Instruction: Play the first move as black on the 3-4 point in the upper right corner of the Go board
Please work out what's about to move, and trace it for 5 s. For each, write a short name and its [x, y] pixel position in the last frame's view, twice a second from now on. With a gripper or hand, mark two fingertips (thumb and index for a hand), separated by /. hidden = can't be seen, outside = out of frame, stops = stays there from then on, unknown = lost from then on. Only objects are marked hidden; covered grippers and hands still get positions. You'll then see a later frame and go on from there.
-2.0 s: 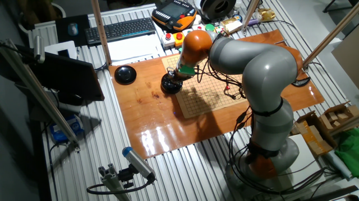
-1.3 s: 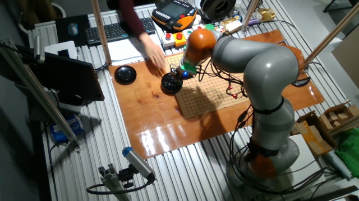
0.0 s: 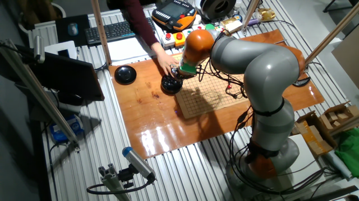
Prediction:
human hand (maroon sleeve) on the left: [177, 62]/[174, 73] [155, 35]/[157, 44] [141, 8]/[145, 14] [137, 6]/[139, 12] stops

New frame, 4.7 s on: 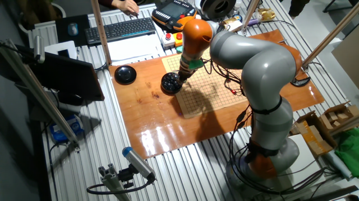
black Go stone: [181, 83] [182, 84] [184, 86] [187, 88] [190, 91] [192, 95] [193, 97] stops
gripper: [181, 83]/[181, 83] [182, 84]/[182, 84] [184, 86]/[184, 86] [186, 88]/[186, 88] [189, 90]/[189, 90] [190, 94]/[191, 94] [191, 97]/[191, 97] stops

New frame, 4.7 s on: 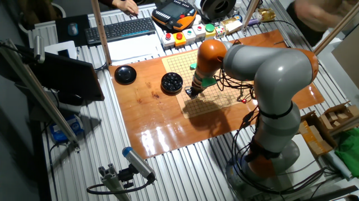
middle human hand (beige sleeve, person's right): outside outside outside [291, 6]/[288, 11] [254, 41]/[246, 44] [190, 71]/[185, 72] [177, 78]/[173, 77] [197, 66]/[193, 67] [270, 38]/[264, 42] [289, 14]/[285, 17] [295, 7]/[291, 9]
human hand (beige sleeve, person's left) on the right: outside outside outside [275, 32]/[271, 36] [265, 35]/[261, 40] [263, 37]/[260, 41] [263, 37]/[259, 41] [264, 37]/[261, 41] [273, 37]/[270, 41] [287, 15]/[282, 19] [294, 6]/[289, 7]
gripper: [191, 97]/[192, 97] [192, 97]/[192, 97] [192, 98]/[192, 98] [192, 98]/[193, 98] [193, 99]/[193, 99] [194, 101]/[194, 101] [193, 102]/[193, 102] stops

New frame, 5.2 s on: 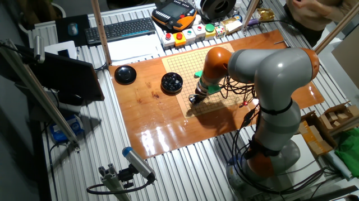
middle human hand (beige sleeve, person's right): [297, 4]/[294, 6] [296, 4]/[293, 6] [294, 4]/[292, 6] [293, 3]/[290, 4] [292, 3]/[288, 2] stops

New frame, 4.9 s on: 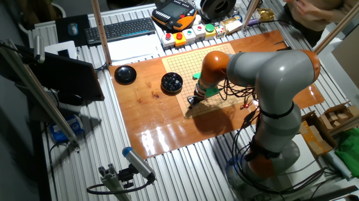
middle human hand (beige sleeve, person's right): [291, 2]/[286, 1] [295, 3]/[291, 3] [300, 4]/[297, 6] [302, 4]/[300, 7] [301, 5]/[300, 8] [300, 5]/[299, 8] [299, 5]/[297, 8] [298, 4]/[296, 6] [295, 4]/[292, 7] [292, 6]/[287, 9] [296, 3]/[291, 5]
human hand (beige sleeve, person's left) on the right: [299, 3]/[295, 2] [302, 3]/[297, 3] [305, 4]/[300, 5] [306, 4]/[301, 5] [306, 5]/[300, 6] [304, 5]/[298, 7] [303, 4]/[296, 6] [302, 3]/[295, 3] [297, 3]/[289, 3] [292, 4]/[284, 6] [297, 3]/[290, 3]
gripper: [191, 105]/[193, 105] [189, 108]/[189, 108] [187, 110]/[187, 110] [187, 109]/[187, 109] [187, 108]/[187, 108] [187, 108]/[187, 108] [186, 108]/[186, 108] [187, 108]/[187, 108] stops

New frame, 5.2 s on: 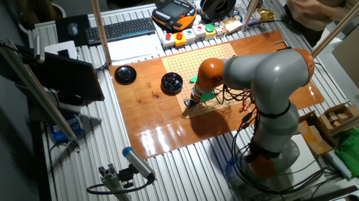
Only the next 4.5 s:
human hand (maroon sleeve) on the left: outside outside outside outside outside [154, 9]/[150, 12] [139, 9]/[136, 14] [127, 10]/[126, 15] stops
middle human hand (beige sleeve, person's right): [297, 2]/[293, 3] [298, 2]/[294, 2] [298, 2]/[294, 2] [297, 2]/[294, 3] [294, 3]/[291, 4] [291, 3]/[288, 6] [288, 5]/[285, 8] [287, 6]/[283, 9] [290, 6]/[287, 9] [292, 6]/[289, 9]
human hand (beige sleeve, person's left) on the right: [298, 3]/[293, 2] [299, 2]/[294, 2] [300, 2]/[294, 2] [299, 2]/[294, 3] [297, 3]/[291, 5] [295, 5]/[290, 8] [295, 8]/[290, 11] [294, 11]/[290, 14] [293, 12]/[288, 15] [292, 13]/[287, 16]
gripper: [190, 106]/[190, 106] [190, 106]/[190, 106] [193, 103]/[193, 103] [196, 97]/[196, 97] stops

